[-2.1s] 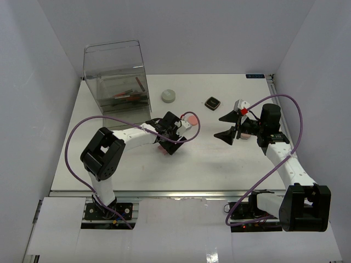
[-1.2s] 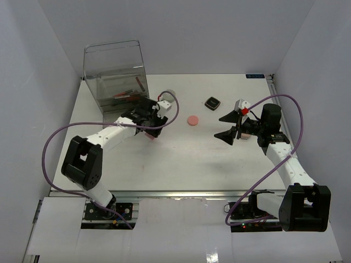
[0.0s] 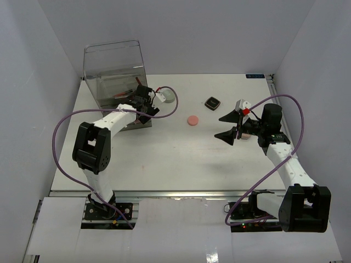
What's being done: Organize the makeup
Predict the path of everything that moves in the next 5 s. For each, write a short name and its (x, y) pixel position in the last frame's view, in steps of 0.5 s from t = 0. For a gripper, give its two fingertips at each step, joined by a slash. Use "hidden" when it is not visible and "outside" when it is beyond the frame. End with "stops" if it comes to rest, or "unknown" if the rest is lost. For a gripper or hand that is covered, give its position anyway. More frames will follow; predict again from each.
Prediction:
round beige powder compact: (245, 132) (245, 132) (245, 132) (245, 132) (245, 132) (245, 132) (243, 133) (241, 133) (192, 119) (153, 116) (142, 116)
robot's left gripper: (136, 109)/(143, 118) (135, 104)/(147, 116) (140, 112)/(156, 118) (139, 121)/(154, 126) (137, 121)/(153, 126) (137, 120)/(153, 126) (137, 120)/(153, 126) (136, 120)/(152, 126) (125, 117)/(143, 122) (108, 115)/(128, 118) (107, 115)/(128, 117)
robot's right gripper: (214, 135)/(219, 119) (214, 134)/(219, 119) (215, 131)/(222, 118) (226, 120)/(240, 112) (237, 127)/(253, 123) (237, 133)/(252, 129) (236, 136)/(250, 131) (235, 135)/(246, 131) (181, 125)/(186, 114) (136, 119)/(142, 108) (135, 116)/(143, 106)

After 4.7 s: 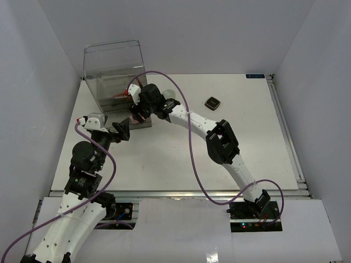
small round pink puff: hidden hidden (192, 120) (192, 120) (192, 120) hidden hidden hidden (126, 122) hidden hidden
robot's left gripper: (108, 115)/(128, 117) (107, 115)/(128, 117) (108, 115)/(128, 117) (109, 115)/(129, 118) (110, 115)/(130, 118) (110, 115)/(130, 118) (110, 115)/(130, 118) (105, 116)/(126, 118) (105, 116)/(125, 118) (117, 116)/(136, 120) (163, 112)/(176, 116)
robot's right gripper: (134, 117)/(141, 107) (136, 118)/(144, 107) (139, 119)/(148, 105) (183, 115)/(195, 106) (188, 126)/(201, 119) (190, 122)/(198, 118) (170, 133)/(174, 125) (122, 118)/(127, 108) (120, 119)/(128, 106) (137, 126)/(143, 112) (215, 118)/(225, 107)

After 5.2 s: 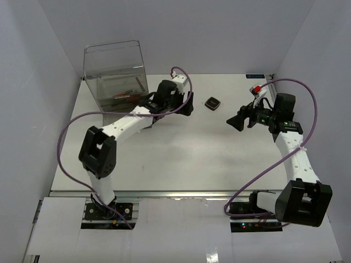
round pale green jar: hidden hidden (168, 96) (168, 96) (168, 96) hidden (161, 119) hidden hidden (115, 118) (115, 118)
robot's left gripper: (176, 103)/(191, 108) (168, 95)/(182, 100) (157, 90)/(172, 93) (160, 95)/(174, 97) (162, 95)/(175, 98) (173, 109)/(186, 113) (154, 123)/(167, 124) (120, 122)/(133, 117) (112, 119)/(125, 113) (109, 119)/(124, 113) (110, 115)/(124, 109)
robot's right gripper: (226, 121)/(236, 112) (226, 125)/(236, 116) (226, 125)/(236, 117) (226, 125)/(236, 117) (226, 125)/(236, 117) (226, 126)/(236, 118) stops

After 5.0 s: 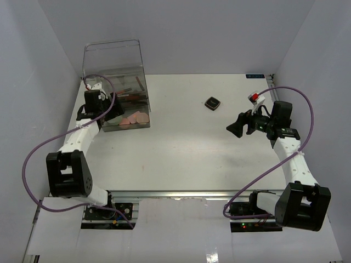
black square compact: (212, 103) (212, 103) (212, 103) (212, 103) (212, 103) (212, 103) (212, 103) (183, 123) (138, 123) (127, 117) hidden
robot's left gripper: (110, 115)/(124, 109) (114, 125)/(129, 123) (111, 122)/(127, 121) (112, 122)/(127, 121) (112, 122)/(127, 121) (112, 122)/(127, 121) (112, 122)/(127, 121) (109, 121)/(124, 120) (84, 124)/(101, 117) (80, 127)/(96, 117) (80, 127)/(96, 117)
robot's right gripper: (226, 127)/(237, 120) (214, 113)/(228, 111) (205, 100)/(219, 98) (207, 106)/(215, 95) (209, 109)/(217, 97) (211, 108)/(219, 96) (210, 109)/(216, 99) (194, 129)/(197, 119) (133, 129)/(134, 115) (127, 122)/(130, 109) (127, 121)/(130, 108)

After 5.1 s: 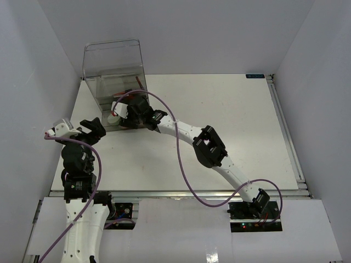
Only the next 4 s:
small round pink puff: hidden (124, 122) (124, 122) (124, 122) (125, 120) (126, 109) (127, 105) stops
clear makeup organizer: (116, 83) (116, 83) (116, 83) (116, 83) (116, 82) (117, 78) (118, 75) stops
clear organizer drawer: (126, 118) (126, 118) (126, 118) (126, 118) (126, 116) (126, 105) (127, 101) stops
robot's left gripper: (80, 127)/(96, 117) (84, 125)/(100, 118) (123, 135)/(124, 134) (123, 138)/(123, 138) (123, 132)/(124, 130) (123, 122)/(125, 115) (124, 119)/(127, 108) (125, 123)/(131, 112) (132, 115)/(143, 123)
robot's right gripper: (128, 121)/(131, 107) (130, 121)/(134, 105) (182, 137)/(182, 119) (196, 139)/(197, 126) (198, 138)/(199, 122) (200, 138)/(202, 122) (203, 136)/(205, 120) (208, 134)/(213, 116) (216, 137)/(225, 124)

